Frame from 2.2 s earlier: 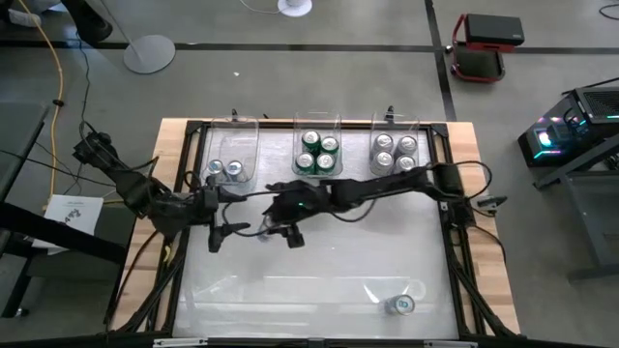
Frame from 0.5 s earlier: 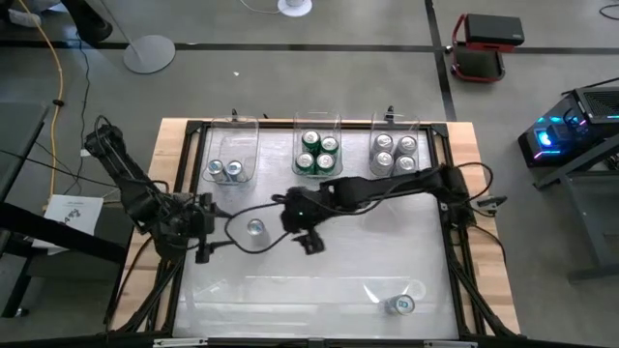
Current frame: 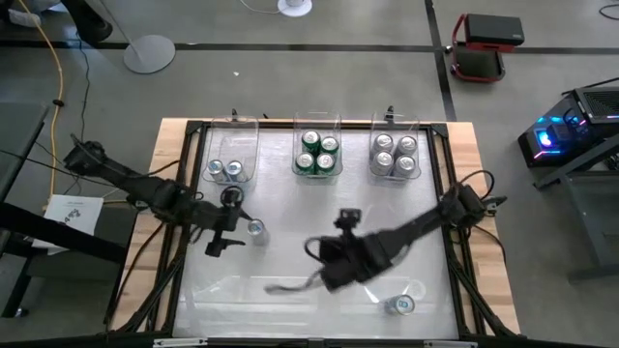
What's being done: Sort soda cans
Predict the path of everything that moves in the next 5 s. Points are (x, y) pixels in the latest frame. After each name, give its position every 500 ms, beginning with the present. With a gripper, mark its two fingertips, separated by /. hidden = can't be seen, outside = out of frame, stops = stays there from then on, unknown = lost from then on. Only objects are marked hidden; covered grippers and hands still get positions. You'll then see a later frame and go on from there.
light blue and silver soda can: (257, 231) (257, 231) (257, 231) (257, 230) (245, 210) (227, 179) (212, 154) (215, 153) (217, 153) (219, 156) (220, 159)
robot's left gripper: (251, 221)/(245, 242) (267, 218)/(258, 238) (265, 221)/(256, 239) (262, 224)/(258, 238) (223, 206)/(232, 216) (213, 197)/(224, 206) (204, 136)/(217, 143) (210, 122)/(223, 128) (212, 142)/(224, 147) (213, 151)/(226, 155) (210, 149)/(226, 155)
robot's right gripper: (331, 243)/(333, 222) (338, 245)/(345, 226) (338, 244)/(346, 225) (338, 244)/(345, 225) (343, 237)/(350, 220) (344, 235)/(351, 218) (343, 233)/(351, 216) (344, 235)/(351, 218) stops

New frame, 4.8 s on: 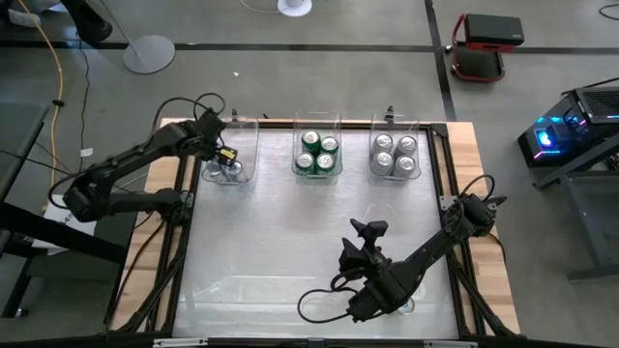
light blue and silver soda can: (399, 305) hidden hidden hidden hidden hidden hidden (293, 219) (303, 222) (313, 224) (313, 225)
robot's left gripper: (211, 151)/(225, 156) (210, 147)/(226, 153) (214, 142)/(227, 150) (216, 145)/(229, 154) (218, 147)/(231, 156) (218, 147)/(231, 156) (219, 148)/(231, 157) (222, 152)/(233, 161) (225, 156)/(235, 166) stops
robot's right gripper: (344, 237)/(352, 220) (352, 242)/(360, 223) (395, 292)/(406, 271) (392, 319)/(408, 299) (396, 315)/(413, 295) (392, 320)/(406, 299) (383, 303)/(388, 289) (306, 227)/(306, 213) (306, 221)/(304, 208) (327, 230)/(325, 217) (321, 232)/(319, 217)

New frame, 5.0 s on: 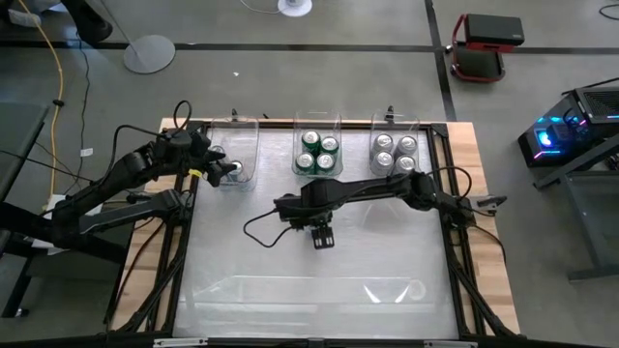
light blue and silver soda can: (313, 225) hidden (313, 225) (313, 225) (313, 225) (313, 224) (290, 194) (263, 155) (244, 138) (238, 150) (239, 157)
robot's left gripper: (225, 156)/(235, 166) (228, 161)/(236, 172) (252, 181)/(248, 198) (300, 223)/(287, 243) (321, 217)/(309, 234) (322, 213)/(310, 230) (317, 216)/(313, 230) (271, 159)/(274, 174) (233, 118)/(241, 130) (234, 137)/(241, 147) (233, 147)/(241, 157)
robot's right gripper: (321, 232)/(319, 217) (313, 229)/(309, 210) (338, 233)/(336, 211) (354, 257)/(360, 237) (353, 255)/(360, 237) (353, 255)/(360, 237) (353, 255)/(360, 237) (353, 252)/(361, 234) stops

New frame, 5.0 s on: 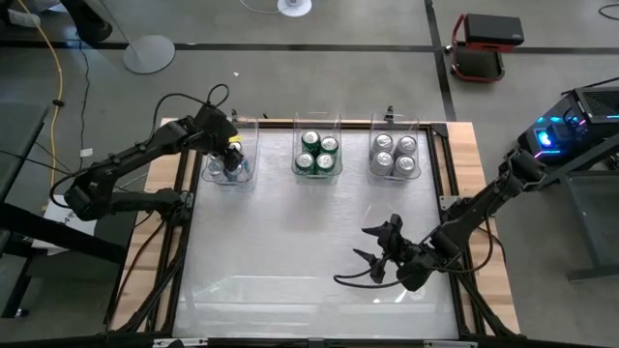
robot's left gripper: (233, 147)/(241, 157) (232, 148)/(241, 159) (224, 134)/(234, 147) (207, 142)/(211, 155) (211, 150)/(215, 160) (210, 154)/(211, 163) (232, 168)/(232, 170) (241, 182)/(241, 182) (244, 190)/(244, 190) (244, 190)/(244, 190) (243, 199)/(243, 199)
robot's right gripper: (353, 249)/(361, 231) (353, 249)/(361, 231) (356, 255)/(361, 234) (380, 229)/(380, 221) (384, 202)/(384, 202) (392, 203)/(392, 203) (391, 209)/(391, 209) (391, 205)/(391, 205) (384, 202)/(384, 202) (384, 202)/(384, 202) (389, 203)/(389, 202)

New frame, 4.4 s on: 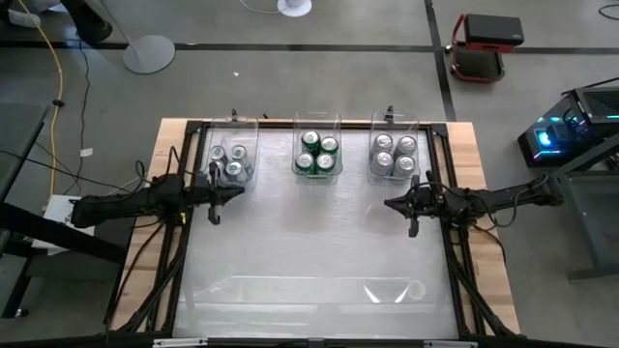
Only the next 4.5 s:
robot's right gripper: (384, 202)/(384, 202) (388, 204)/(388, 204) (390, 202)/(390, 202) (394, 224)/(394, 224) (391, 218)/(391, 218) stops

